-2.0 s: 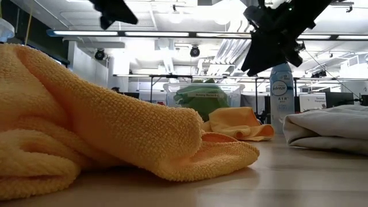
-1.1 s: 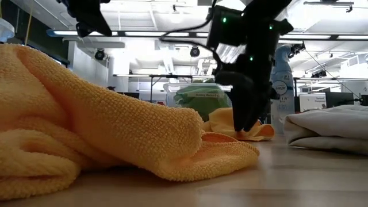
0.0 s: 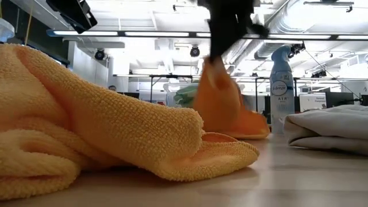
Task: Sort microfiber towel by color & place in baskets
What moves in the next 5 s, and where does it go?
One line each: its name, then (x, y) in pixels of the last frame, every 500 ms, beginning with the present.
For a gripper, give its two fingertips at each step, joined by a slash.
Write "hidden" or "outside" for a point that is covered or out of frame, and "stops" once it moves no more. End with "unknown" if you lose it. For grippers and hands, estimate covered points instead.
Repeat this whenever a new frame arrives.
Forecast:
orange microfiber towel: (224, 109) (207, 81) (177, 58) (167, 49) (157, 35) (133, 17) (76, 6) hidden hidden hidden hidden
green microfiber towel: hidden (164, 117) (151, 109) (141, 110) (132, 111) (125, 112) hidden hidden hidden hidden hidden
robot's left gripper: (89, 28)/(89, 28) (113, 6)/(110, 0) outside outside outside outside outside outside outside stops
robot's right gripper: (213, 67)/(213, 67) outside outside outside outside outside (247, 15)/(251, 15) (257, 68)/(261, 73) (249, 61)/(253, 70) (227, 32)/(234, 45) (226, 26)/(232, 40)

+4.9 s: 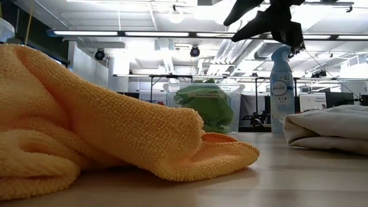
robot's right gripper: (226, 26)/(232, 40) (226, 26)/(232, 40) (225, 27)/(233, 40) (225, 27)/(232, 41) (224, 27)/(232, 40) (224, 27)/(232, 40) (222, 28)/(230, 41) (221, 28)/(229, 40) (217, 53)/(226, 63) (216, 50)/(225, 62) (215, 49)/(224, 60)

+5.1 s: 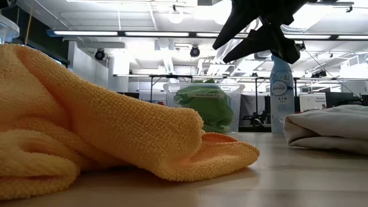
green microfiber towel: hidden hidden hidden hidden hidden hidden hidden hidden hidden (190, 70) (204, 58)
robot's left gripper: outside outside outside outside outside outside outside (78, 4)/outside (89, 24)/(90, 19) (102, 21)/(101, 16) (103, 39)/(101, 34)
robot's right gripper: (215, 49)/(224, 60) (215, 49)/(223, 60) (212, 45)/(221, 57) (209, 41)/(218, 54) (175, 20)/(182, 33) (147, 62)/(154, 66) (145, 118)/(147, 116) (149, 137)/(149, 135) (177, 115)/(177, 115) (184, 39)/(184, 39) (213, 13)/(213, 13)

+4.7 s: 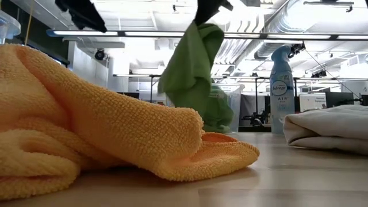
green microfiber towel: (190, 70) (214, 51) (198, 79) (200, 86) (201, 93) (202, 99) (198, 96) (194, 92) (194, 92) (201, 101) (200, 94)
robot's left gripper: (106, 31)/(104, 25) (104, 40)/(102, 35) (105, 43)/(103, 38) (105, 43)/(103, 39) (105, 44)/(103, 39) (102, 46)/(100, 41) stops
robot's right gripper: (194, 27)/(194, 27) (215, 13)/(215, 13) (201, 51)/(201, 51) (198, 93)/(198, 93) (203, 121)/(203, 121) (201, 123)/(201, 123) (194, 92)/(200, 93) (192, 75)/(197, 76) (193, 90)/(196, 91) (203, 119)/(207, 119) (202, 104)/(206, 104)

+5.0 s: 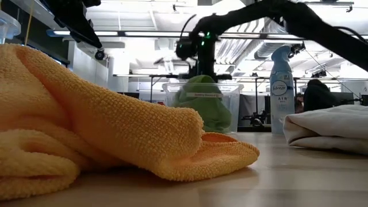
orange microfiber towel: (98, 131) (98, 131) (98, 131) (98, 131) (98, 131) (98, 131) (98, 131) (97, 131) (97, 68) hidden hidden
robot's left gripper: (101, 46)/(99, 42) (101, 46)/(99, 42) (100, 41)/(98, 34) (111, 14)/(108, 2) (117, 13)/outside (116, 66)/(108, 56) (162, 94)/(154, 90) (138, 160)/(132, 162) (139, 38)/(139, 38) outside outside
robot's right gripper: (202, 104)/(206, 104) (203, 68)/(206, 68) (203, 48)/(206, 48) (222, 22)/(224, 23) outside (268, 48)/(268, 48) (277, 46)/(277, 46) (276, 46)/(276, 46) (275, 47)/(275, 47) (277, 50)/(276, 51) (275, 55)/(275, 55)

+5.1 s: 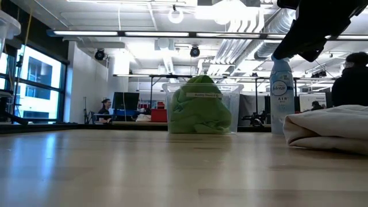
robot's left gripper: outside outside outside outside outside outside outside outside (94, 20)/(94, 20) (90, 33)/(90, 33) (86, 36)/(86, 36)
robot's right gripper: (276, 56)/(275, 56) (271, 58)/(271, 58) (271, 58)/(271, 58) (271, 58)/(271, 58) (271, 58)/(271, 58) (271, 58)/(271, 58) (271, 58)/(271, 58) (264, 57)/(264, 57) (263, 56)/(263, 56) (260, 54)/(260, 54) (258, 54)/(258, 54)

